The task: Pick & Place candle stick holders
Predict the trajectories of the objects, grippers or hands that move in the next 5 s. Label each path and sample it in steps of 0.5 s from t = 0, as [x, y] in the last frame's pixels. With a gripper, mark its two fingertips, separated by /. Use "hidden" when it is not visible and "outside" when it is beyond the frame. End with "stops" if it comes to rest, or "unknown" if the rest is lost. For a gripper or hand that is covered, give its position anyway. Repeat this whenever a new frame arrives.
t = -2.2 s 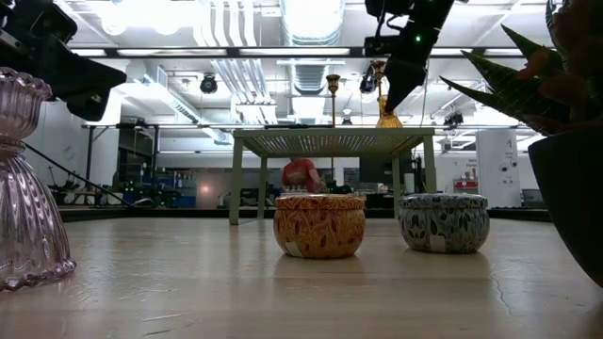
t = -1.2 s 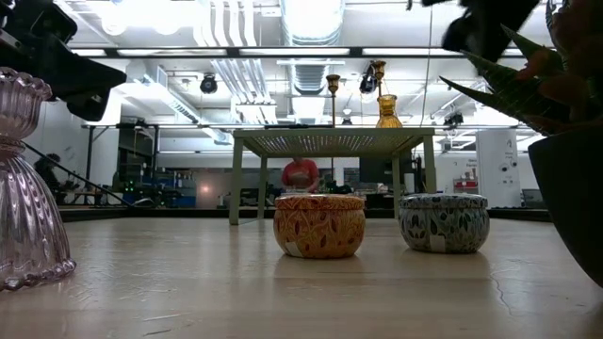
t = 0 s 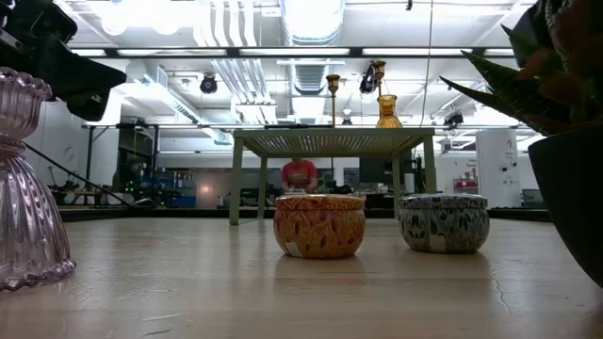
purple patterned candle tin: hidden hidden hidden hidden hidden hidden hidden [499, 109] [416, 81] [397, 98] [396, 110]
robot's right gripper: outside/[577, 213] outside/[580, 239] outside outside/[588, 278] outside/[589, 277] outside/[593, 278] outside/[572, 241] [495, 153]/[463, 152] [409, 112]/[397, 115] [390, 123]/[397, 127] [385, 136]/[398, 142]

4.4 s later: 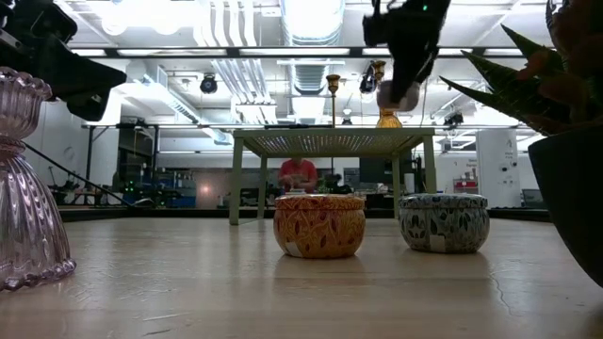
purple patterned candle tin: [398, 95] [397, 108] [395, 118] stops
robot's right gripper: [390, 119]/[393, 123] [387, 134]/[399, 140] [382, 137]/[395, 143] [387, 124]/[400, 132] [407, 108]/[413, 116] [420, 58]/[420, 59] [471, 92]/[470, 93] [490, 134]/[489, 134] [497, 121]/[495, 121] [489, 119]/[488, 120] [489, 120]/[488, 121]

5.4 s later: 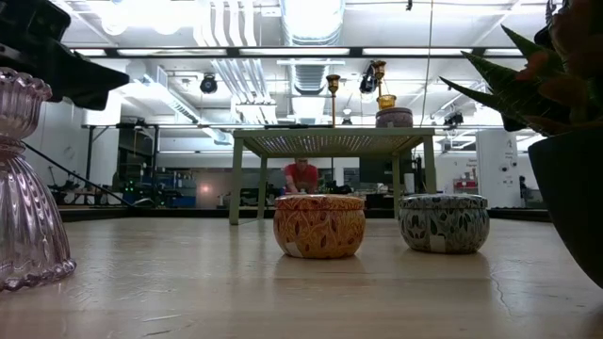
robot's left gripper: [127, 86]/[126, 86] [42, 55]/[42, 54] outside outside outside outside outside outside outside outside outside

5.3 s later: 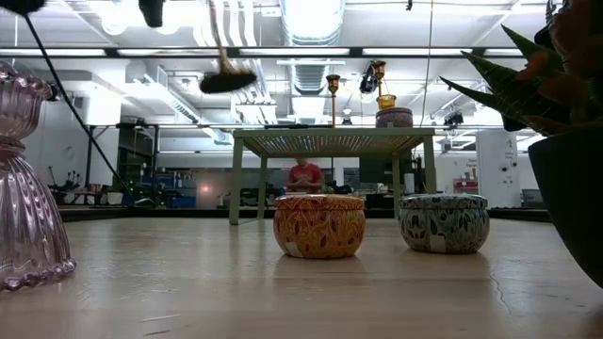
tall brass candlestick: [217, 30] [270, 51] [285, 73] [293, 84] stops
robot's left gripper: outside [275, 23]/[276, 22] [285, 75]/[286, 74] [296, 82]/[298, 82] [294, 93]/[298, 92] [272, 103]/[284, 100] [244, 59]/[250, 46] outside [83, 46]/outside [4, 105]/outside [41, 157]/outside

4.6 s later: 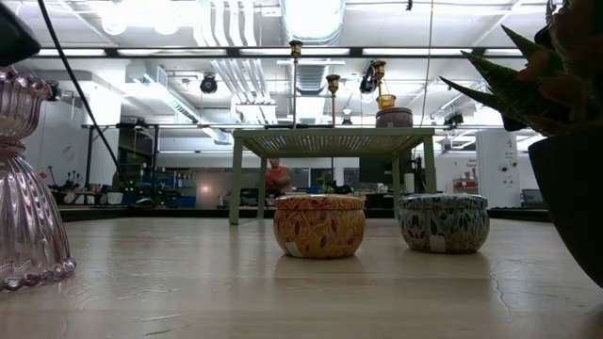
pink glass candle holder: [17, 181] [17, 181] [90, 142] [163, 103] [279, 84] [322, 81] [333, 100] [341, 112] stops
robot's left gripper: outside [42, 160]/outside [66, 137]/[36, 131] [187, 89]/[192, 82] [284, 70]/[296, 66] [319, 71]/[328, 64] [340, 97]/[349, 91] [336, 111]/[347, 108] [339, 117]/[350, 115] [339, 116]/[349, 114] [334, 120]/[350, 117]

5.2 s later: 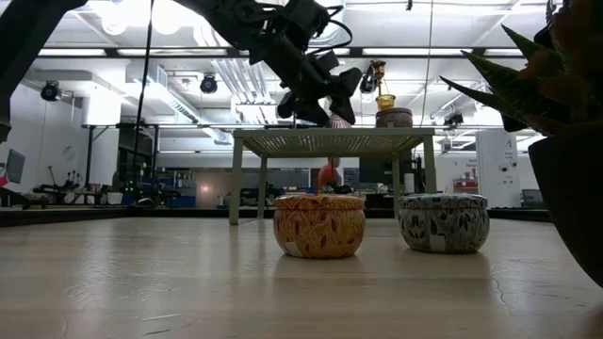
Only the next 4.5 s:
clear glass candle holder: hidden hidden hidden hidden hidden hidden hidden hidden [5, 181] [106, 140]
robot's left gripper: [331, 121]/[350, 117] [323, 101]/[342, 97] [252, 67]/[256, 62] [30, 17]/outside outside outside outside outside outside [110, 125]/[108, 120]

